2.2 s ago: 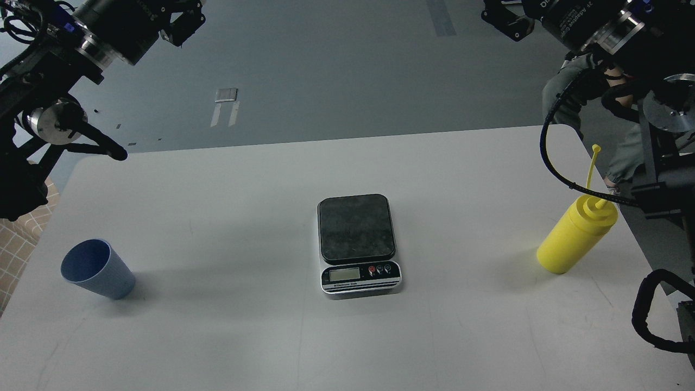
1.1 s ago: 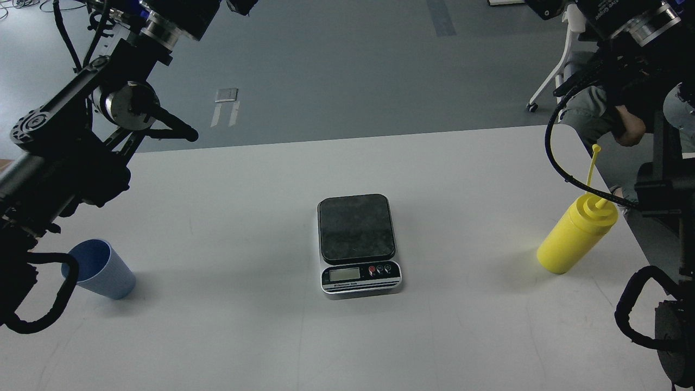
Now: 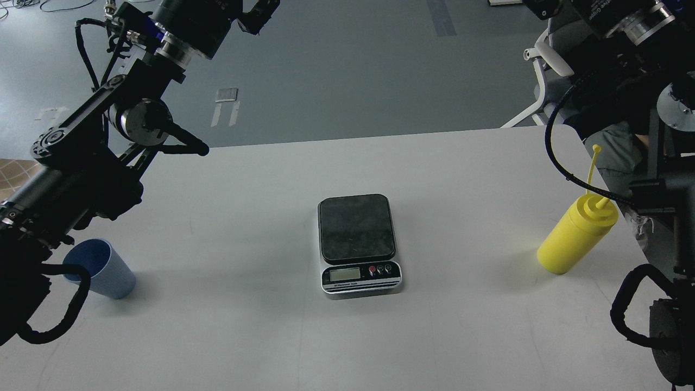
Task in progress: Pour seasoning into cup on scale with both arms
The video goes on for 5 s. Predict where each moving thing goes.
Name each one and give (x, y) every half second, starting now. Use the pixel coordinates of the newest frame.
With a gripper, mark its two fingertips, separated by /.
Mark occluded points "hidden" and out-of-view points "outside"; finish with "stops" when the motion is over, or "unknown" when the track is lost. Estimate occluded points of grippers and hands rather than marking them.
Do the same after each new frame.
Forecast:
robot's left gripper: outside outside outside outside (82, 111)/(43, 109) (61, 190)/(16, 185) (72, 230)/(28, 226) (66, 231)/(21, 228) (56, 237)/(11, 234) (79, 244)/(36, 240) (102, 249)/(64, 245)

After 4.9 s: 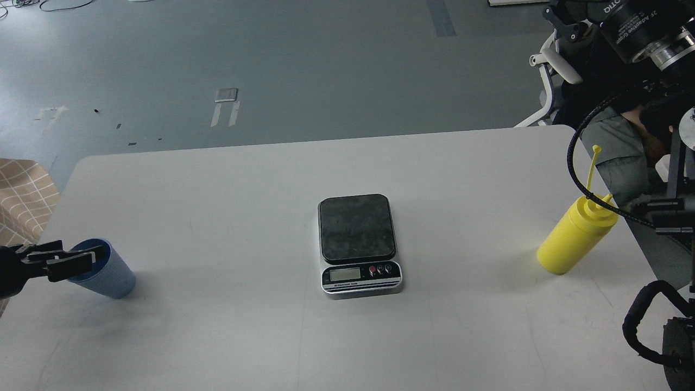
blue ribbed cup: (99, 269) (99, 267) (101, 263) (136, 223) (216, 161) (274, 179) (332, 197) (351, 201) (356, 206) stops
robot's left gripper: (99, 252)/(60, 248) (86, 255)/(62, 253) (75, 253)/(70, 252) (95, 212)/(93, 212) (249, 145)/(247, 144) (339, 174)/(336, 171) (355, 184)/(353, 181) (348, 183)/(345, 180) (355, 189)/(351, 185) (364, 189)/(342, 167) (359, 39)/(326, 43)

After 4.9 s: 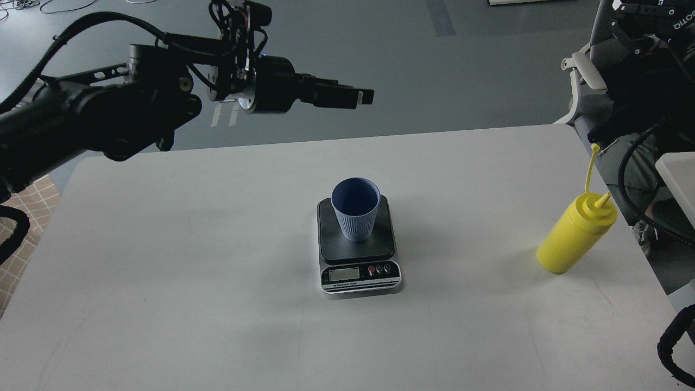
robot's left gripper: (371, 93)/(338, 85) outside outside outside outside outside outside outside outside outside outside/(262, 6)
robot's right gripper: outside outside outside outside outside outside/(671, 160) (675, 161)/(601, 181) (665, 210)/(599, 223) (645, 221)/(583, 236) (632, 237)/(574, 250) (626, 227)/(570, 238)

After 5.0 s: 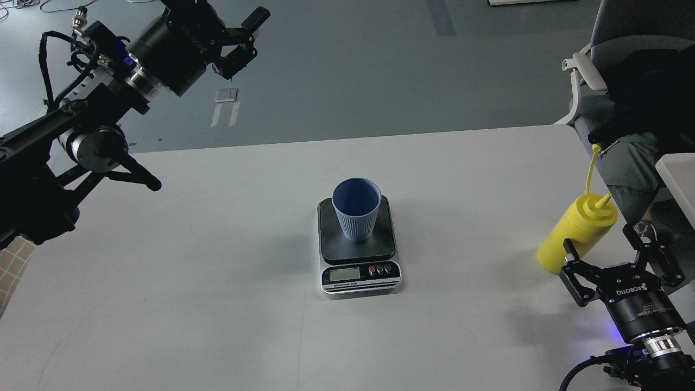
yellow squeeze bottle: (577, 232) (577, 225) (582, 222) (556, 147) (530, 72) (452, 63) (391, 79) (394, 76) (420, 44) (469, 56) (524, 114)
robot's left gripper: outside/(261, 7) outside/(258, 10) outside/(259, 10) outside/(260, 14) outside outside outside outside outside outside outside/(240, 19)
robot's right gripper: (625, 227)/(569, 238) (614, 207)/(560, 219) (592, 206)/(560, 215) (587, 198)/(587, 198) (582, 45)/(582, 45) (433, 67)/(433, 67) (373, 91)/(373, 91) (379, 90)/(379, 90) (397, 50)/(397, 50) outside (530, 91)/(530, 91)

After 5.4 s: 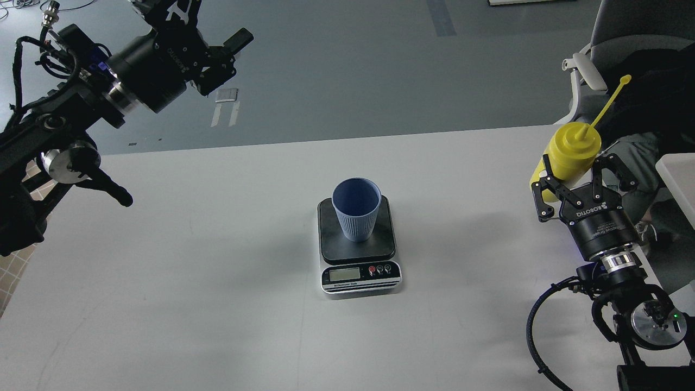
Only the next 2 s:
yellow squeeze bottle: (567, 159) (570, 188) (575, 208) (571, 209) (570, 212)
robot's left gripper: outside/(246, 29) (241, 6)/(255, 54) (233, 18)/(245, 64) (237, 21)/(250, 67) (240, 18)/(255, 65)
robot's right gripper: (559, 144)/(559, 144) (566, 193)/(565, 193) (590, 208)/(541, 219) (608, 219)/(554, 230) (673, 176)/(601, 196)

